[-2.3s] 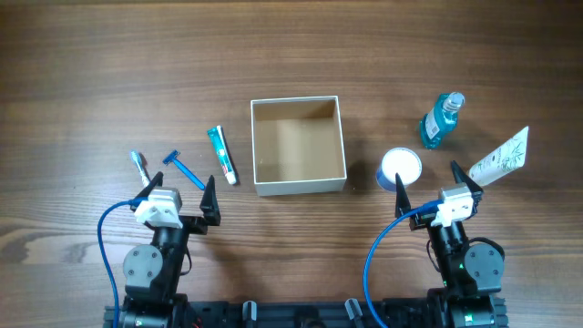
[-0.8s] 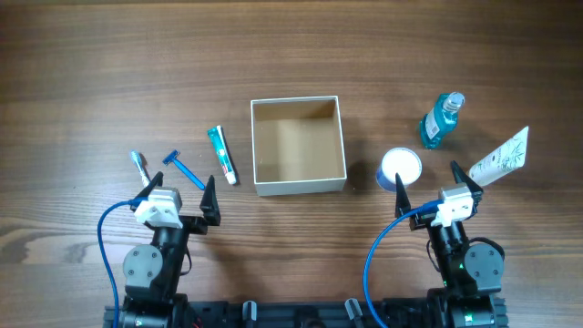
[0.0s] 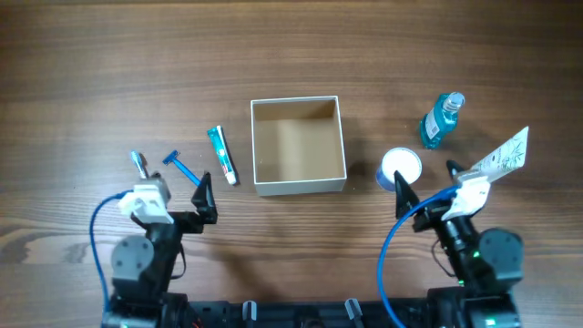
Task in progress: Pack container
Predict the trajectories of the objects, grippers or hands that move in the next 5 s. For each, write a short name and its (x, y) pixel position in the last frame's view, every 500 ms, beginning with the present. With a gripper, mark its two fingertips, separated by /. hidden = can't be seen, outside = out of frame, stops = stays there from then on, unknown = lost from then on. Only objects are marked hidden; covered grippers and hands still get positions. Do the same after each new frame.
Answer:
blue jar with white lid: (399, 169) (399, 169) (399, 169) (399, 169) (399, 169) (399, 169) (399, 169) (350, 126) hidden hidden (276, 127)
robot's left gripper: (157, 174)/(205, 174) (144, 154)/(197, 146) (152, 153)/(203, 145) stops
robot's right gripper: (399, 172)/(447, 160) (399, 154)/(448, 147) (394, 148)/(440, 153) (389, 152)/(432, 158) (377, 157)/(420, 160) (377, 167)/(420, 171) (383, 167)/(416, 170) (369, 141)/(405, 140) (272, 123)/(307, 107) (261, 134)/(292, 120) (257, 131)/(297, 113)

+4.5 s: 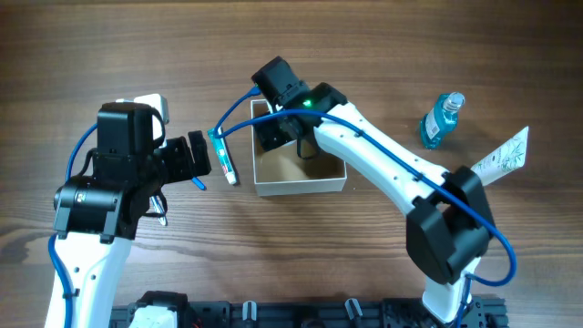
teal mouthwash bottle: (440, 121) (440, 121) (440, 121) (440, 121) (440, 121) (440, 121) (440, 121) (417, 123) (368, 130) (371, 145) (373, 154)
robot's right gripper: (261, 134)/(292, 120) (257, 131)/(297, 113) (381, 70)/(437, 77) (434, 93)/(480, 111) (424, 110)/(468, 118) (435, 113)/(456, 115) (437, 113)/(453, 115) (432, 107)/(448, 108) (353, 84)/(354, 84) (343, 86)/(344, 86) (375, 84)/(378, 84)

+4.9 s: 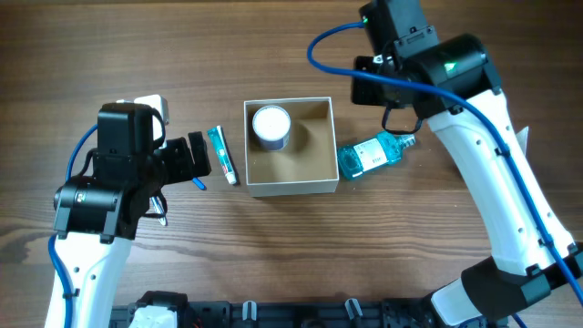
teal mouthwash bottle: (373, 154) (373, 154) (373, 154) (373, 154) (378, 148) (389, 135) (399, 122) (380, 117) (346, 117) (312, 117) (308, 117)
robot's right gripper: (371, 83)/(372, 83) (410, 79)/(452, 104) (393, 128)/(419, 155) (387, 127)/(408, 154) (391, 134)/(405, 154) (395, 140)/(401, 149) (406, 119)/(415, 125) (384, 76)/(398, 74) (330, 82)/(344, 76) (296, 95)/(308, 86) (285, 100)/(294, 90)

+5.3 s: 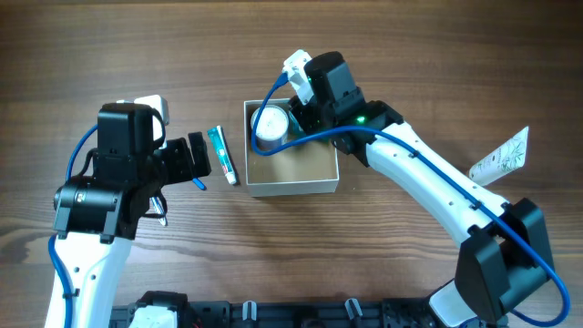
white leaf-patterned tube: (502, 159) (502, 159) (502, 159) (502, 159) (474, 144) (433, 128) (331, 122) (318, 120) stops
robot's left gripper: (152, 154)/(203, 146) (152, 154)/(203, 146) (152, 154)/(203, 146) (152, 154)/(203, 146) (152, 154)/(203, 147) (152, 154)/(203, 146) (152, 154)/(203, 147) (152, 154)/(203, 146) (152, 156)/(203, 148) (152, 156)/(203, 149) (160, 128)/(207, 111)
robot's right gripper: (291, 100)/(307, 86) (287, 106)/(329, 81) (472, 111)/(522, 139) (484, 140)/(525, 169) (499, 153)/(503, 156) (437, 118)/(442, 118) (339, 124)/(342, 121) (324, 120)/(327, 117) (315, 124)/(335, 111) (440, 76)/(495, 98) (429, 129)/(473, 151)

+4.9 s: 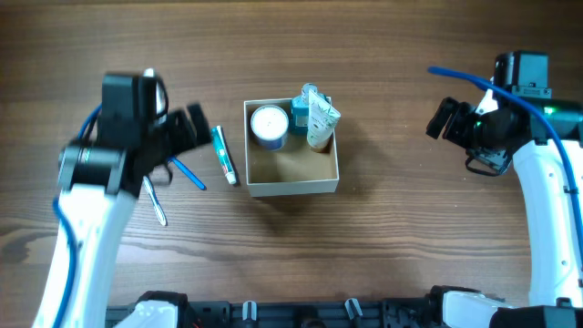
small teal toothpaste tube: (222, 155) (222, 155) (222, 155) (222, 155) (215, 159) hidden hidden (294, 163) stops
robot's left gripper: (156, 139)/(204, 123) (192, 160)/(231, 142) (195, 163)/(233, 146) (203, 166)/(232, 153) (218, 159)/(218, 159) (261, 122)/(261, 122) (291, 156)/(292, 158) (261, 129)/(291, 168) (146, 158)/(186, 133) (166, 173)/(202, 150) (179, 176)/(214, 155)

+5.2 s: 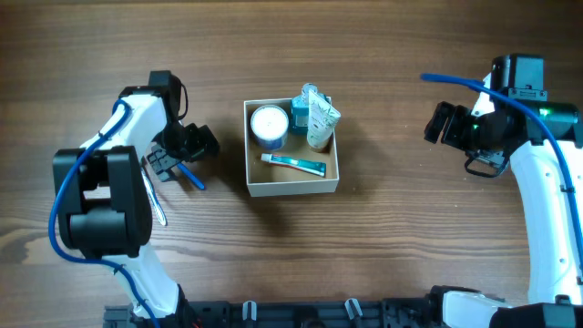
blue razor: (184, 169) (186, 167) (189, 162) (247, 140) (295, 152) (308, 153) stops
blue and white toothbrush: (149, 188) (149, 188) (149, 188) (149, 188) (149, 188) (149, 188) (150, 187) (150, 187) (171, 182) (223, 170) (275, 159)
robot's left gripper: (179, 177)/(214, 156) (192, 173)/(200, 168) (192, 165)/(193, 165) (280, 141)/(280, 141) (275, 144)/(294, 167) (112, 134)/(160, 112) (135, 204)/(169, 178) (153, 191)/(157, 189) (151, 148)/(152, 148) (269, 153)/(269, 154) (283, 156)/(283, 156)

